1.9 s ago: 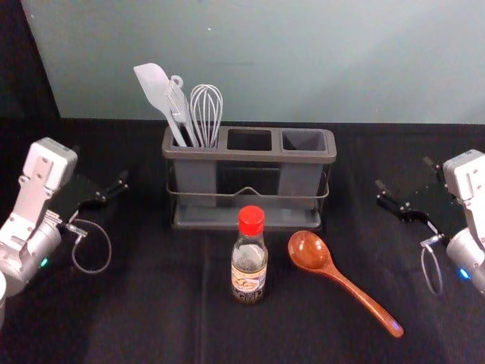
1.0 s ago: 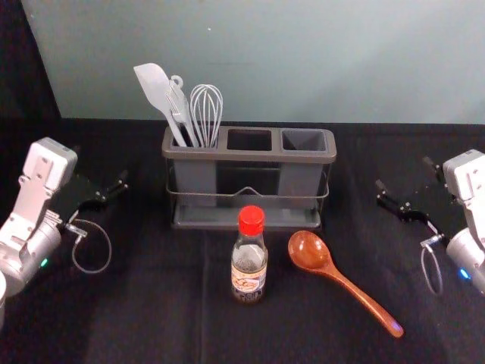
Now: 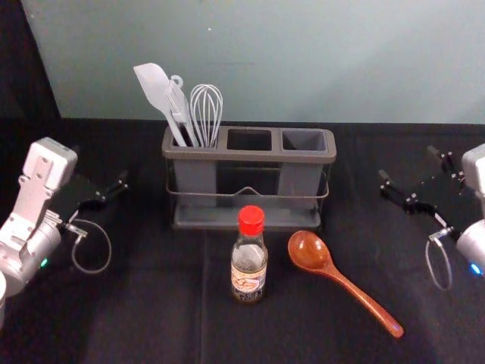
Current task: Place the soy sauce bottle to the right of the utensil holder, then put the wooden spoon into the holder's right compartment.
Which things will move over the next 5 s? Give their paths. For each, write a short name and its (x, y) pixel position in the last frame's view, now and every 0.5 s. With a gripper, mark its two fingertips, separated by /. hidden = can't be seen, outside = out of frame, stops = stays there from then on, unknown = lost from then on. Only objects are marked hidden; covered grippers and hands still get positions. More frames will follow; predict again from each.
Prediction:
robot's right gripper: (382, 175)/(427, 151) (395, 174)/(442, 146) (374, 209)/(413, 171) (323, 251)/(352, 208) (282, 267)/(307, 220) (256, 266)/(280, 217) (241, 254)/(266, 207) (233, 241)/(260, 199) (223, 243)/(251, 200) (225, 241)/(251, 200) (231, 231)/(245, 208)

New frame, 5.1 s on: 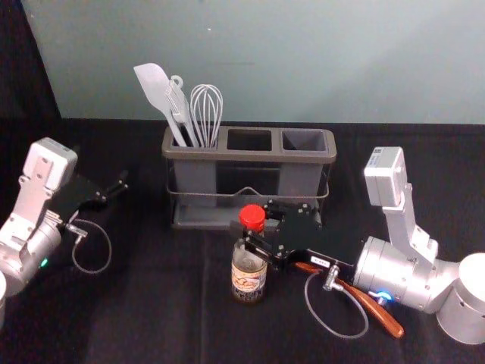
soy sauce bottle with red cap: (250, 256) (250, 256) (250, 255) (264, 251) (296, 243) (328, 234) (369, 218) (383, 200) (376, 183) (369, 171) (359, 170)
robot's right gripper: (233, 229)/(244, 210) (233, 228)/(244, 211) (234, 228)/(244, 211) (235, 224)/(246, 207) (255, 219)/(266, 200) (311, 210)/(322, 191) (372, 185)/(385, 170) (377, 169)/(391, 156) (368, 152)/(382, 142) (364, 138)/(379, 129) (353, 138)/(367, 129)

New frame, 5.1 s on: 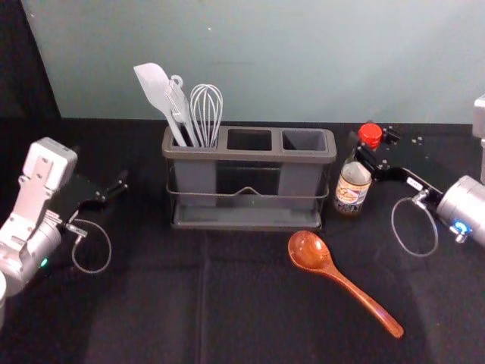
robot's right gripper: (351, 139)/(365, 130) (348, 142)/(361, 133) (345, 141)/(359, 132) (346, 141)/(359, 132) (339, 145)/(365, 128) (335, 148)/(371, 125) (340, 144)/(376, 121) (348, 134)/(387, 106) (344, 156)/(380, 120) (315, 191)/(347, 153) (296, 249)/(327, 214)

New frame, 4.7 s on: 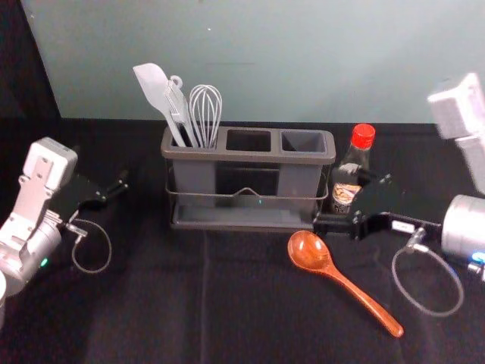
robot's right gripper: (303, 216)/(334, 179) (297, 263)/(328, 227) (303, 277)/(332, 242) (304, 282)/(332, 248) (302, 278)/(331, 246) (300, 274)/(329, 244) (297, 273)/(325, 243) (294, 273)/(322, 243) (294, 273)/(323, 242) (294, 273)/(323, 243) (296, 271)/(320, 246)

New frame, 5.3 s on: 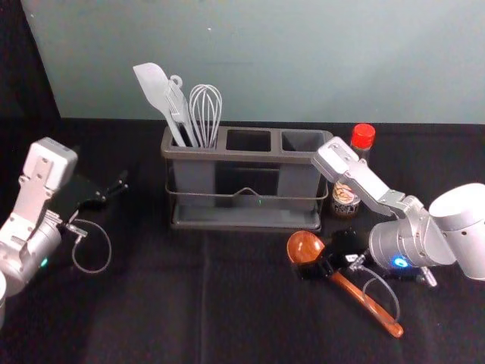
wooden spoon: (339, 279) (333, 272) (325, 243) (321, 209) (319, 157) (317, 105) (309, 68) (302, 45) (293, 43) (289, 53) (289, 68)
robot's right gripper: (296, 271)/(320, 246) (291, 264)/(315, 238) (285, 232)/(310, 204) (281, 196)/(311, 165) (282, 138)/(318, 109) (281, 81)/(321, 55) (274, 33)/(316, 11) (266, 17)/outside (257, 14)/outside (254, 28)/(293, 8) (254, 42)/(293, 23)

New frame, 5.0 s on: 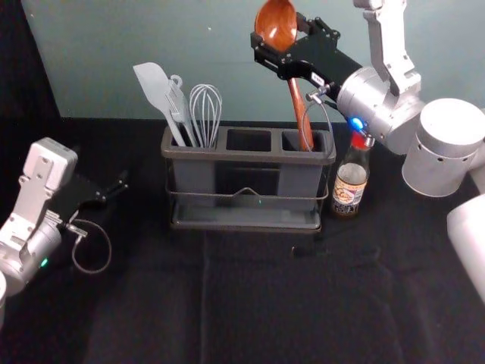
wooden spoon: (289, 68) (291, 85) (293, 101) (290, 116) (290, 132) (291, 135) (291, 138) stops
robot's right gripper: (254, 42)/(293, 23) (256, 60)/(294, 41) (261, 77)/(298, 58) (262, 93)/(298, 74) (263, 110)/(299, 92) (267, 118)/(302, 100) (264, 120)/(306, 98) (265, 113)/(308, 90) (282, 84)/(332, 61) (356, 114)/(411, 94) (389, 197)/(441, 172)

